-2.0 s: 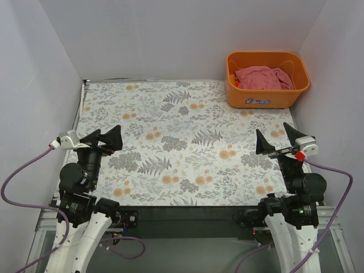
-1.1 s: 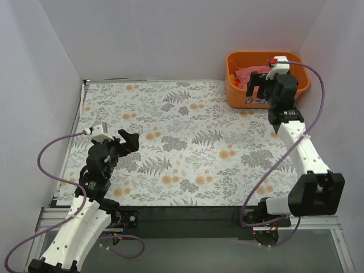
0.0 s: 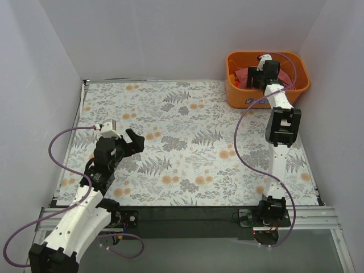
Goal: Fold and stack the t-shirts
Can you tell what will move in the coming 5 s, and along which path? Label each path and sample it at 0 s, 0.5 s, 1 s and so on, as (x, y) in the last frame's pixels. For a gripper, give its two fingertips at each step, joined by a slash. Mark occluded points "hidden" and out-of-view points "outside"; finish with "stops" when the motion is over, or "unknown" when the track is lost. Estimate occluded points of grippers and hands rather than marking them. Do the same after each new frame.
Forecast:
dusty pink t-shirt: (264, 78) (263, 78) (262, 68) (248, 65) (225, 72) (196, 117) (178, 146) (182, 124) (197, 134) (201, 140) (199, 143)
robot's left gripper: (125, 141)/(144, 137) (126, 142)/(144, 137) (126, 141)/(144, 137) (125, 140)/(143, 136) (124, 138)/(142, 135) (123, 138)/(141, 134) (118, 140)/(137, 134) (116, 141)/(134, 134) (124, 144)/(142, 139) stops
robot's right gripper: (247, 83)/(259, 82) (251, 83)/(251, 83) (260, 55)/(260, 55) (263, 44)/(263, 44) (250, 26)/(250, 26) (195, 74)/(195, 74) (156, 118)/(156, 118) (181, 71)/(181, 71) (233, 142)/(245, 145) (217, 138)/(231, 134) (180, 142)/(190, 134)

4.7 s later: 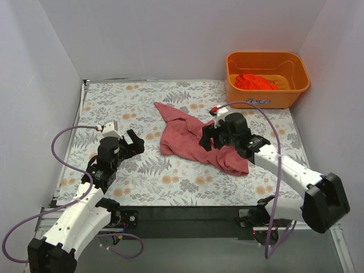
dusty pink t-shirt: (201, 140) (199, 144) (196, 148) (194, 152) (189, 157) (188, 159) (188, 159) (189, 157) (179, 156) (176, 153) (177, 152)
robot's left gripper: (125, 145)/(143, 140) (125, 147)/(143, 141) (125, 146)/(143, 140) (125, 147)/(143, 141) (133, 150)/(150, 144) (154, 159)/(166, 155) (162, 159)/(165, 157) (160, 156)/(162, 155) (147, 156)/(149, 154) (141, 157)/(143, 155) (141, 157)/(144, 155)
robot's right gripper: (200, 142)/(212, 136) (175, 140)/(185, 132) (174, 146)/(174, 146) (165, 187)/(166, 184) (194, 161)/(202, 153) (209, 162)/(218, 156) (216, 158)/(223, 155) (254, 142)/(264, 145) (199, 156)/(205, 152) (213, 146)/(219, 143) (213, 131)/(221, 130)

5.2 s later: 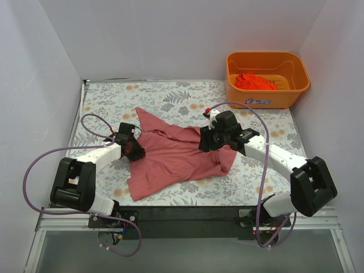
dusty pink t-shirt: (176, 152) (183, 151) (184, 151) (179, 150) (174, 135) (173, 134) (173, 134) (173, 134) (173, 133) (174, 133) (174, 129)
robot's left gripper: (141, 157)/(144, 154) (140, 157)/(143, 155) (139, 158)/(143, 155) (136, 155)/(140, 152) (133, 135)/(141, 129) (119, 146)/(130, 137) (117, 160)/(124, 154) (121, 157)/(123, 155) (119, 149)/(120, 148) (115, 145)/(116, 144) (112, 143)/(113, 142)
robot's right gripper: (199, 147)/(207, 144) (237, 157)/(246, 157) (247, 149)/(257, 152) (217, 149)/(221, 149) (209, 126)/(215, 126) (197, 145)/(203, 141) (201, 159)/(207, 154) (202, 161)/(208, 157) (206, 157)/(213, 153) (231, 142)/(239, 142) (234, 142)/(240, 143)

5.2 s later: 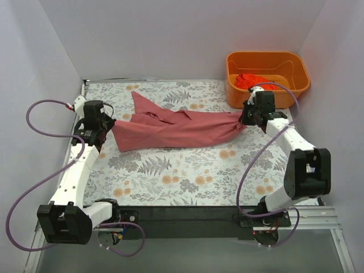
dusty pink t-shirt: (173, 126) (177, 135) (177, 136) (177, 136) (177, 136) (178, 137) (175, 142) (175, 141) (175, 135) (176, 130) (176, 130)
robot's left gripper: (108, 121)/(109, 120) (104, 142)/(105, 141) (107, 148)/(108, 147) (107, 147)/(108, 146) (106, 148)/(107, 147) (101, 154)/(102, 151) (105, 151)/(114, 140) (132, 147)/(138, 140) (137, 135)/(143, 130) (130, 135)/(140, 126) (132, 145)/(146, 139)
robot's right gripper: (240, 120)/(240, 120) (251, 149)/(261, 153) (236, 153)/(244, 155) (234, 153)/(242, 153) (239, 155)/(239, 155) (243, 164)/(243, 164) (239, 166)/(244, 168) (232, 156)/(236, 158) (233, 136)/(237, 137) (228, 130)/(234, 131) (223, 148)/(231, 147)

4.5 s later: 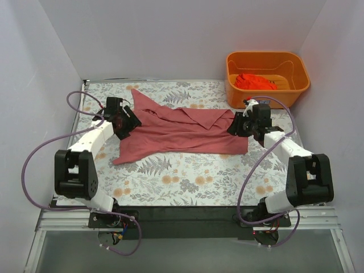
robot's left gripper: (130, 135)/(140, 126) (132, 145)/(146, 139) (132, 146)/(146, 141) (128, 149)/(144, 143) (129, 151)/(144, 145) (127, 150)/(141, 145) (132, 148)/(140, 145) (142, 151)/(144, 150) (148, 176)/(156, 170) (129, 156)/(137, 151) (124, 161)/(132, 156)
robot's right gripper: (227, 130)/(233, 131) (223, 148)/(231, 147) (221, 145)/(228, 144) (219, 153)/(225, 151) (222, 163)/(228, 161) (222, 159)/(228, 158) (221, 162)/(226, 161) stops

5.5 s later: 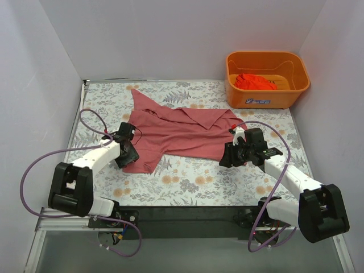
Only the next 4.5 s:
robot's left gripper: (125, 166)/(133, 161) (130, 173)/(137, 168) (130, 171)/(139, 165) (124, 154)/(132, 149) (124, 164)/(131, 159) (126, 168)/(132, 164) (131, 173)/(134, 170) (134, 170)/(136, 169) (138, 188)/(147, 181) (133, 154)/(139, 149)
robot's right gripper: (219, 163)/(225, 162) (219, 163)/(224, 162) (219, 163)/(224, 162) (220, 161)/(225, 160) (219, 161)/(225, 159) (219, 161)/(224, 160) (218, 161)/(223, 160) (217, 161)/(222, 160) (218, 160)/(223, 159) (231, 145)/(237, 145)

